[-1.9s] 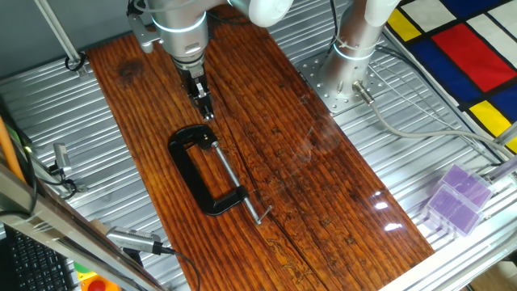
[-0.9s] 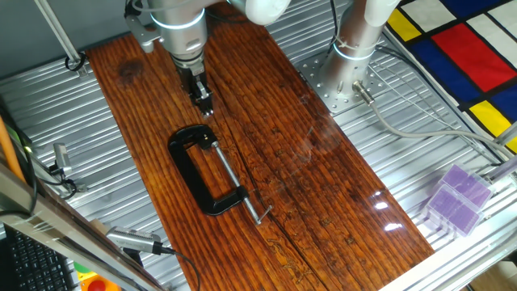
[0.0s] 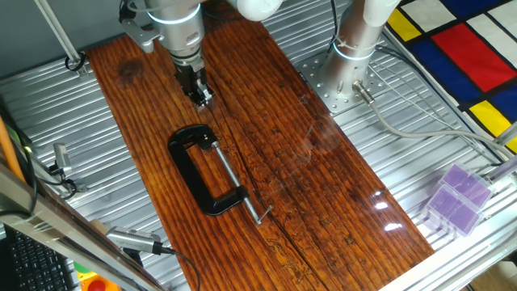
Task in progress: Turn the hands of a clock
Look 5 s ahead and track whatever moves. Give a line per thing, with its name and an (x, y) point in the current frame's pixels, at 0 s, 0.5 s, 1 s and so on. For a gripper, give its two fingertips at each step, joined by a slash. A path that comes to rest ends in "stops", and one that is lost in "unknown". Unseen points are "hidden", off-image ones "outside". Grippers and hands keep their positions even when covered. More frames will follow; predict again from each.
gripper: (200, 107)/(200, 107) (190, 113)/(190, 113) (181, 133)/(181, 133) (179, 143)/(179, 143) (178, 149)/(178, 149) (178, 148)/(178, 148) (178, 149)/(178, 149) (179, 148)/(179, 148) (176, 153)/(176, 153) stops

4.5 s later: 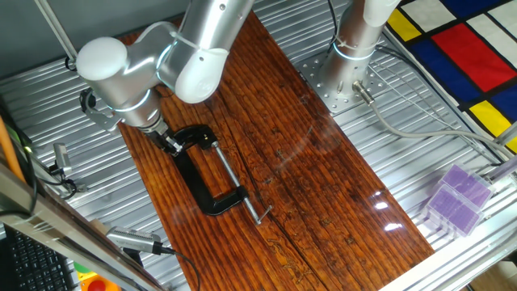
gripper: (176, 152)/(176, 152) (176, 152)/(176, 152) (177, 150)/(177, 150) (177, 149)/(177, 149) (177, 147)/(177, 147) (178, 145)/(178, 145) (177, 143)/(177, 143) (178, 141)/(178, 141) (178, 139)/(178, 139) (180, 137)/(180, 137) (181, 135)/(181, 135)

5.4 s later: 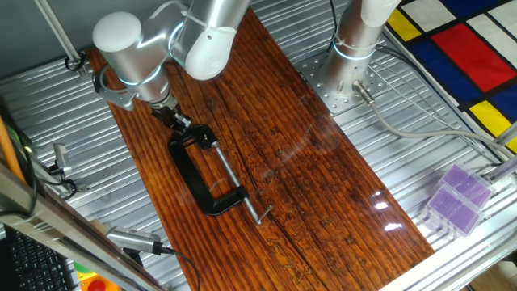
gripper: (182, 131)/(182, 131) (184, 129)/(184, 129) (185, 128)/(185, 128) (187, 126)/(187, 126) (189, 124)/(189, 124) (190, 123)/(190, 123) (190, 123)/(190, 123) (190, 123)/(190, 123) (187, 119)/(187, 119) (186, 116)/(186, 116) (190, 117)/(190, 117)

